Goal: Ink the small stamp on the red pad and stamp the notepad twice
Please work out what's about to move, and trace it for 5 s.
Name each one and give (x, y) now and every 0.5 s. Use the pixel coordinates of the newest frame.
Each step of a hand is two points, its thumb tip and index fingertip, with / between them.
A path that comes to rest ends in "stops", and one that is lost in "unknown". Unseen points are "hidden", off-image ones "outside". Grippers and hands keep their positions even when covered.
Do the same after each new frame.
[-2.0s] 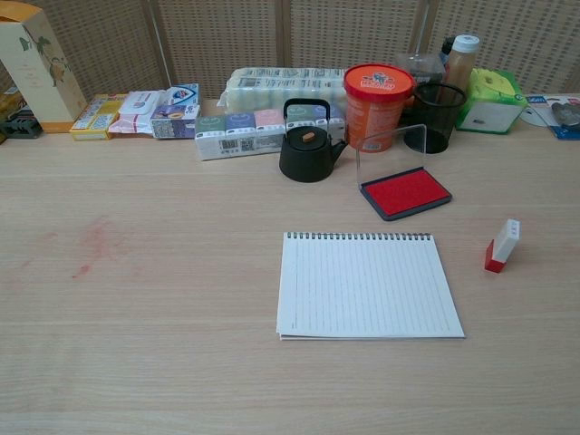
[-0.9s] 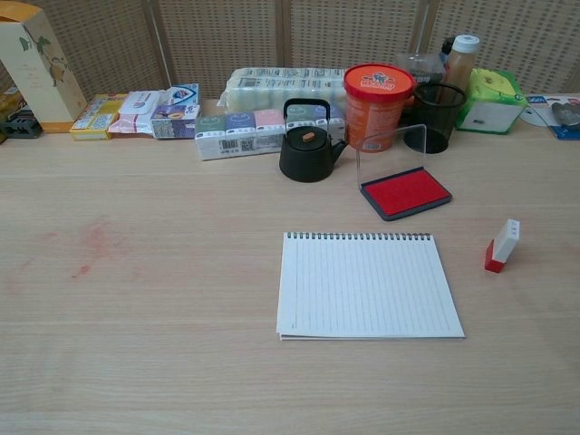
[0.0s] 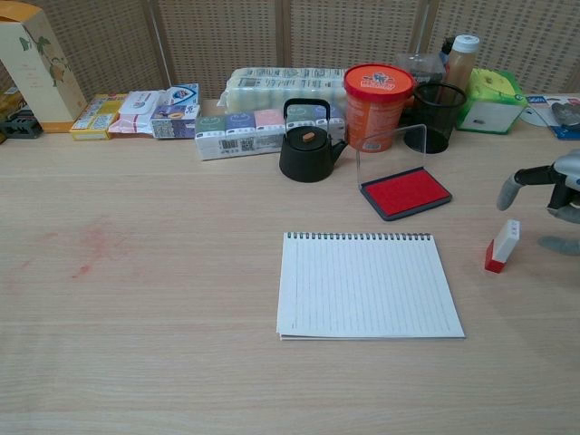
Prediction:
small white and red stamp: (502, 247) (502, 247) (502, 247) (496, 244) (492, 242) stops
grey five-fingered robot hand: (540, 241)/(502, 207) (536, 246)/(497, 215) (518, 245)/(480, 214) (505, 240)/(470, 207) (494, 241)/(460, 206) (494, 235)/(462, 199) (509, 231)/(483, 200) (513, 237)/(492, 211) (507, 233)/(491, 214) (498, 236)/(487, 220) (494, 236)/(485, 223)

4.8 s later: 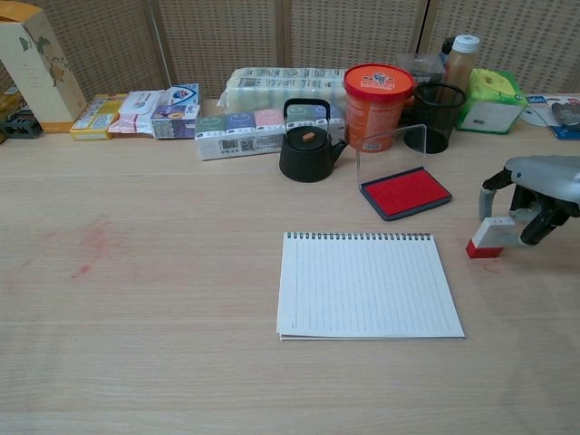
small white and red stamp: (490, 237) (489, 239) (488, 240) (474, 221) (440, 189) (407, 175) (393, 178) (392, 183) (393, 186) (392, 181) (389, 168)
grey five-fingered robot hand: (495, 237)/(485, 222) (493, 235)/(485, 224) (492, 235)/(485, 226) (479, 216)/(472, 206) (445, 183)/(436, 172) (412, 169)/(402, 158) (398, 172)/(388, 161) (398, 179)/(388, 168) (401, 184)/(391, 172) (401, 178)/(391, 166) (399, 164)/(388, 150)

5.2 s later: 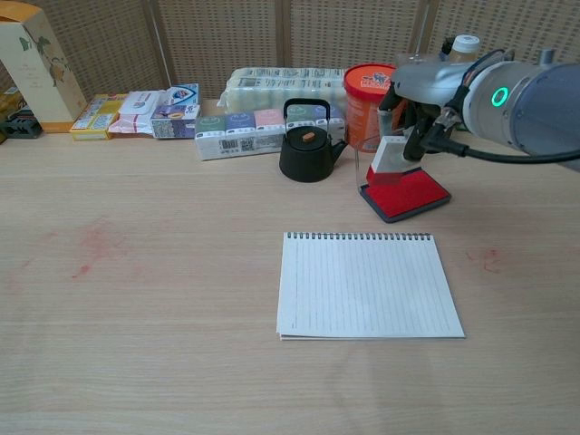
small white and red stamp: (389, 160) (348, 207) (333, 217) (329, 222) (318, 230) (318, 232) (318, 237) (319, 237) (320, 237) (325, 227) (338, 205)
grey five-fingered robot hand: (399, 158)/(386, 142) (358, 202)/(349, 187) (341, 216)/(332, 199) (336, 222)/(329, 204) (324, 230)/(318, 212) (323, 233)/(318, 214) (321, 239)/(316, 221) (324, 240)/(318, 222) (325, 240)/(319, 222) (331, 230)/(324, 212) (347, 205)/(338, 186)

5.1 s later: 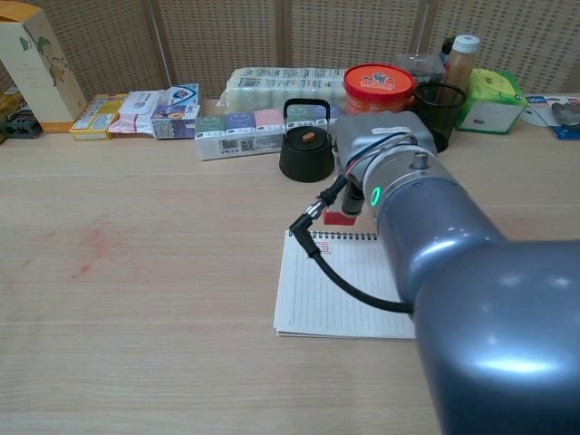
small white and red stamp: (341, 200) (365, 209) (367, 228) (366, 236) (365, 238) (365, 239) (364, 219) (389, 176) (453, 152) (491, 187) (506, 199)
grey five-fingered robot hand: (350, 200)/(341, 180) (374, 209)/(365, 189) (376, 228)/(368, 210) (375, 239)/(366, 221) (373, 243)/(364, 226) (373, 244)/(364, 226) (374, 221)/(364, 202) (401, 174)/(390, 155) (464, 150)/(453, 133) (501, 184)/(491, 169) (517, 195)/(507, 181)

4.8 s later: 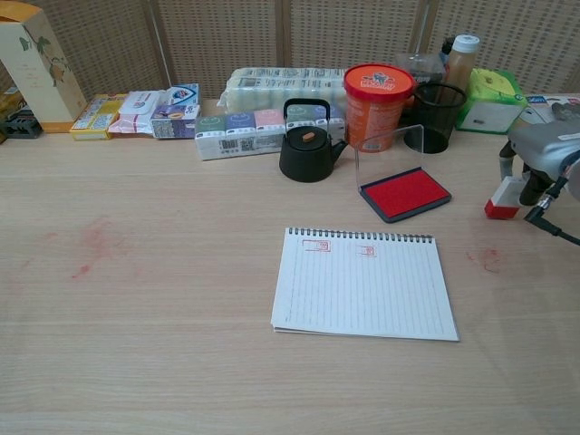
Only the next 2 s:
grey five-fingered robot hand: (517, 194)/(507, 180) (517, 197)/(507, 183) (524, 199)/(507, 182) (529, 169)/(502, 116) outside

